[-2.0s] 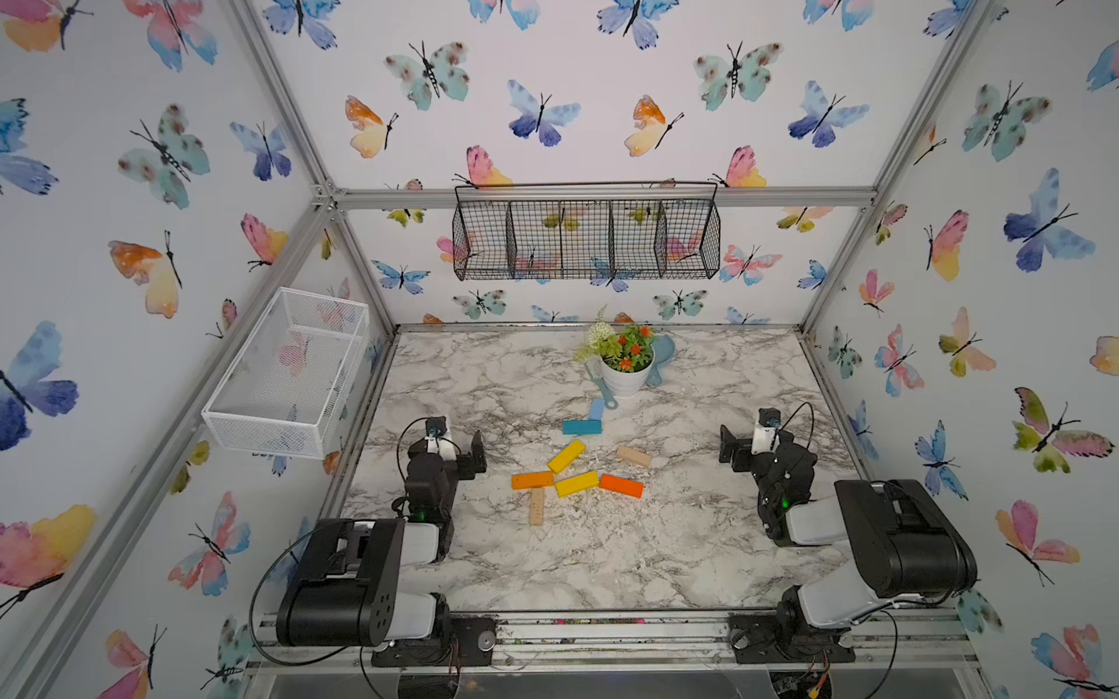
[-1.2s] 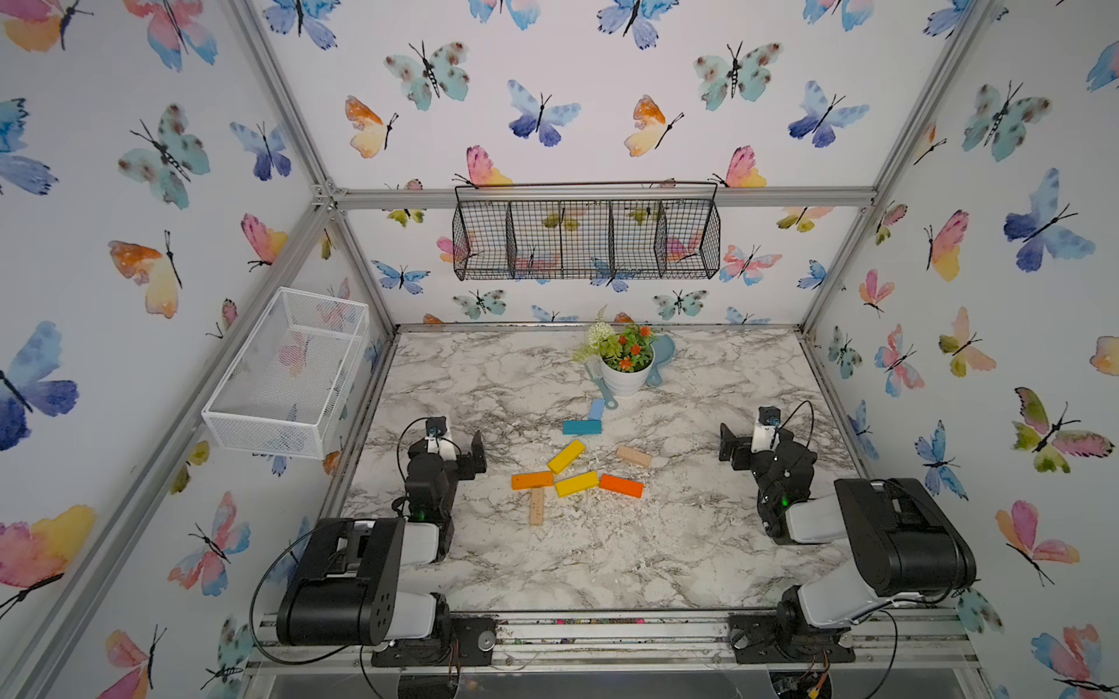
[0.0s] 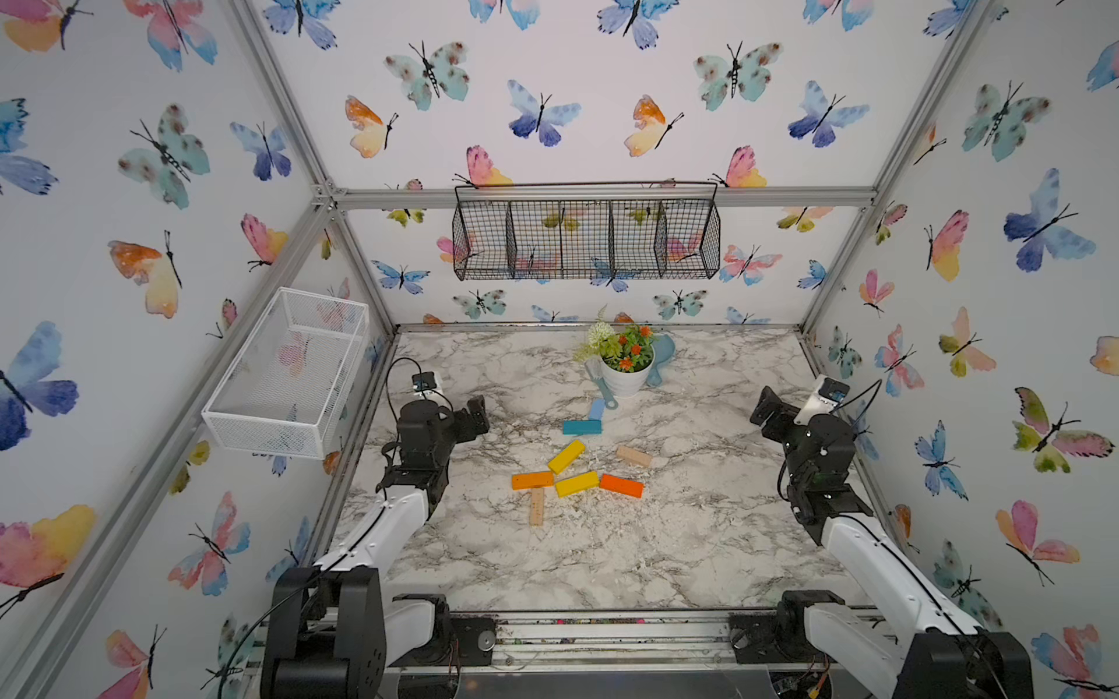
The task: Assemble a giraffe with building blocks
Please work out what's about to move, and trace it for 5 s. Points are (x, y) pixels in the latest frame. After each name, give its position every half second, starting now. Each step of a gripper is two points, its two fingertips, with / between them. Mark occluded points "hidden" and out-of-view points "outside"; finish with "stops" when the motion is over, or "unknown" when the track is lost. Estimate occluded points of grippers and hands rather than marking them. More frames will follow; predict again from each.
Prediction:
robot's left gripper: (441, 406)/(483, 397) (421, 454)/(456, 427) (517, 425)/(555, 419) (569, 410)/(602, 418) (586, 406)/(611, 417) (584, 401)/(609, 414) (585, 406)/(603, 414) (584, 415)/(594, 419) (541, 399)/(553, 397) (513, 404)/(521, 395) (517, 403)/(520, 391)
robot's right gripper: (765, 389)/(810, 405) (760, 412)/(799, 433) (713, 439)/(748, 449) (682, 439)/(722, 440) (679, 440)/(719, 440) stops

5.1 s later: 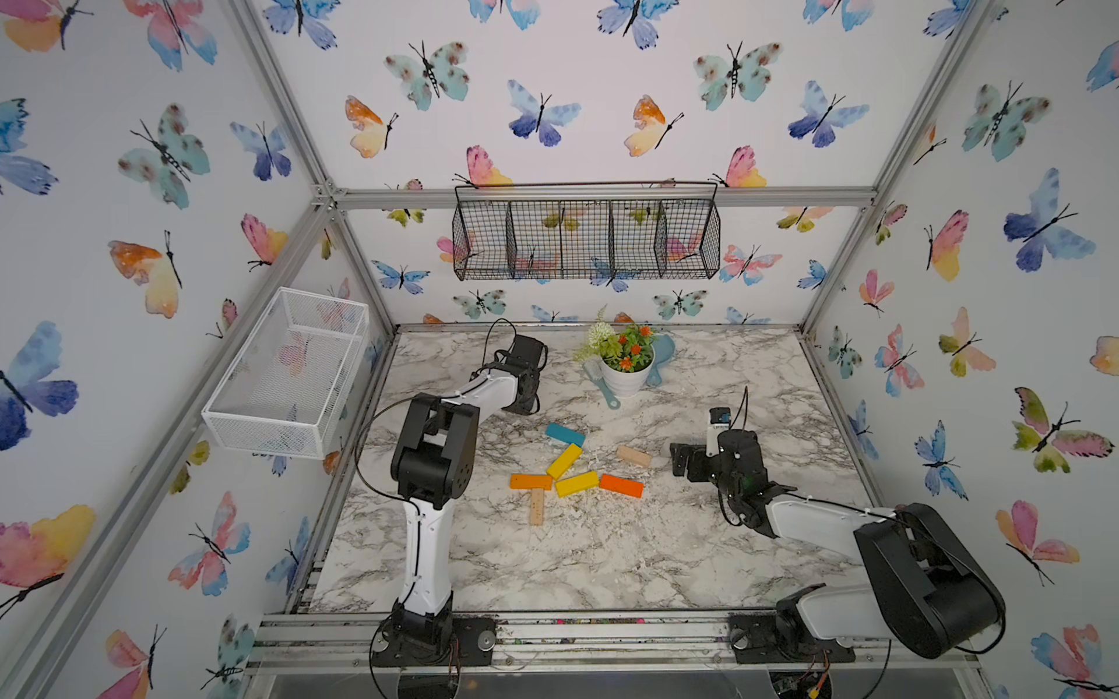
robot's left gripper: (521, 399)/(523, 388) (520, 402)/(523, 387) (512, 414)/(523, 386) (461, 447)/(492, 420) (435, 489)/(467, 456) (429, 484)/(459, 448) (426, 486)/(458, 450) (421, 479)/(455, 444) (424, 481)/(459, 448) (454, 464)/(491, 442) (494, 457)/(530, 447)
robot's right gripper: (671, 446)/(711, 446) (666, 447)/(705, 447) (663, 448)/(701, 447) (620, 427)/(652, 420) (516, 421)/(545, 411) (488, 423)/(517, 414) (485, 420)/(515, 413) (495, 408)/(525, 401) (502, 406)/(531, 399) (538, 409)/(557, 395) (559, 445)/(578, 429)

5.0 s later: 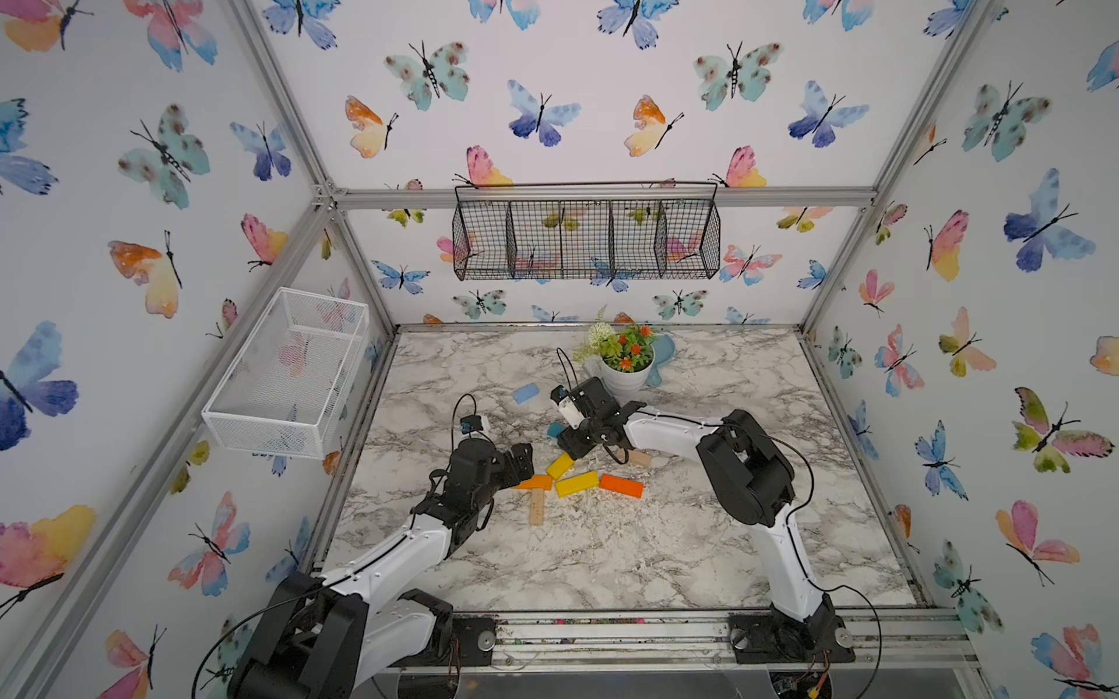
teal block: (566, 435) (572, 430) (559, 404) (549, 390) stops
robot's left gripper: (494, 457)/(530, 447) (477, 459)/(514, 443) (471, 461)/(507, 442) (467, 458)/(503, 439) stops
robot's right gripper: (559, 445)/(578, 429) (570, 440)/(581, 433) (555, 412)/(566, 407) (545, 396)/(557, 392) (544, 398)/(556, 393) (546, 403)/(561, 397) (547, 404)/(558, 399) (542, 405)/(553, 400) stops

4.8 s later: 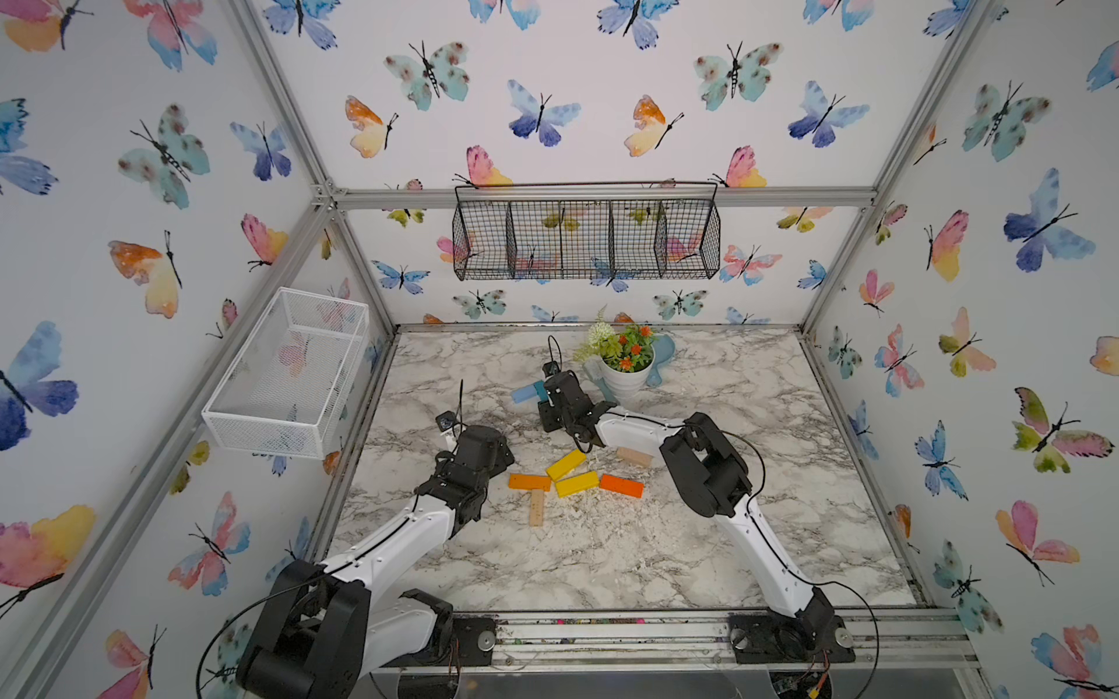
yellow block: (566, 463) (566, 463) (566, 463) (566, 463) hidden hidden hidden (563, 435) stops
robot's left gripper: (461, 460)/(498, 440) (460, 460)/(498, 441) (493, 460)/(530, 449) (552, 460)/(588, 469) (556, 458)/(586, 469) (557, 458)/(575, 465) (563, 442)/(575, 444) (555, 430)/(567, 425) stops
robot's right gripper: (537, 410)/(553, 405) (538, 414)/(556, 407) (577, 447)/(597, 438) (624, 456)/(653, 445) (643, 443)/(676, 434) (650, 449)/(683, 441) (659, 445)/(693, 439) stops

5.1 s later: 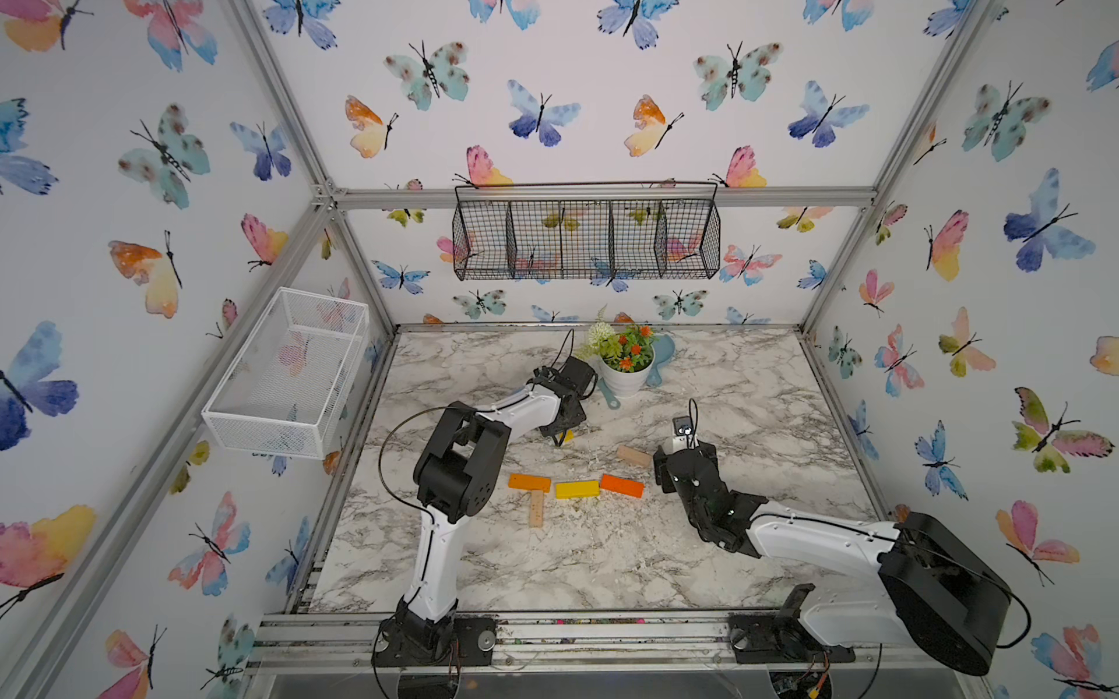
robot's left gripper: (553, 423)/(564, 419) (545, 431)/(565, 422) (482, 441)/(511, 419) (468, 474)/(497, 453) (474, 470)/(502, 449) (474, 467)/(502, 447) (474, 465)/(502, 445) (474, 464)/(502, 443) (473, 463)/(501, 442) (490, 460)/(518, 443) (493, 458)/(521, 443)
robot's right gripper: (659, 448)/(693, 442) (661, 448)/(695, 442) (614, 449)/(643, 438) (550, 458)/(571, 452) (539, 459)/(559, 455) (537, 452)/(559, 447) (538, 450)/(560, 444) (539, 448)/(562, 442) (555, 455)/(578, 438) (574, 493)/(592, 470) (572, 499)/(590, 475)

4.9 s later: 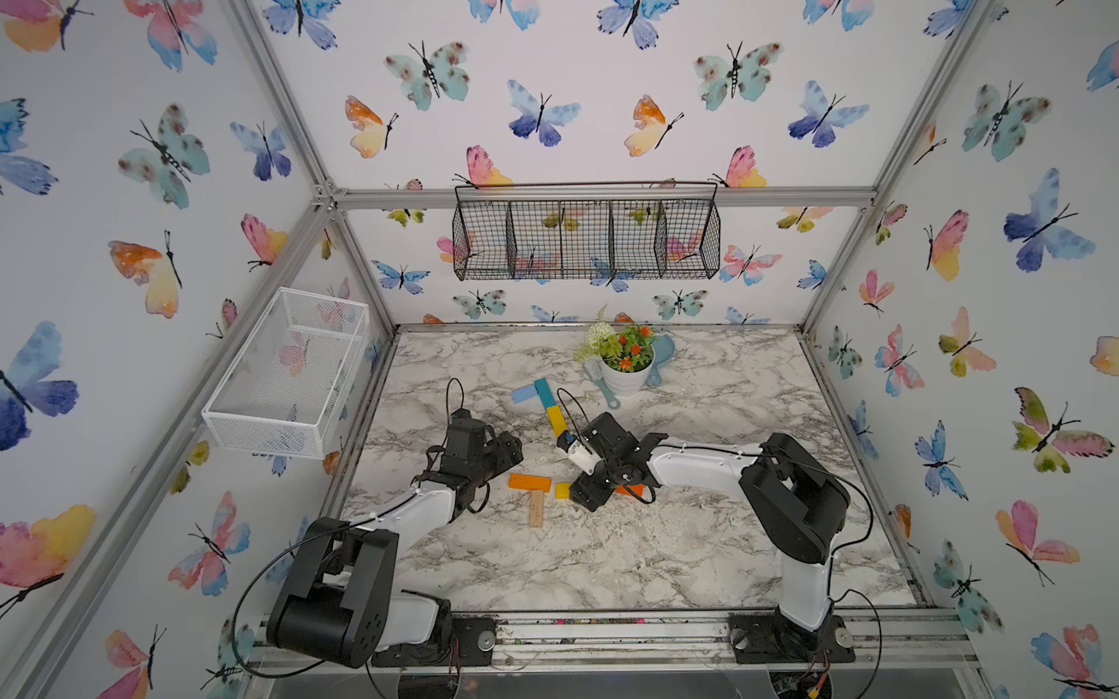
yellow block: (577, 491) (579, 481) (586, 472) (584, 458) (577, 461) (571, 462) hidden hidden hidden hidden hidden
robot's right gripper: (572, 499)/(590, 474) (581, 491)/(594, 478) (587, 484)/(597, 477) (581, 472)/(594, 469) (574, 477)/(587, 474) (571, 474)/(584, 471) stops

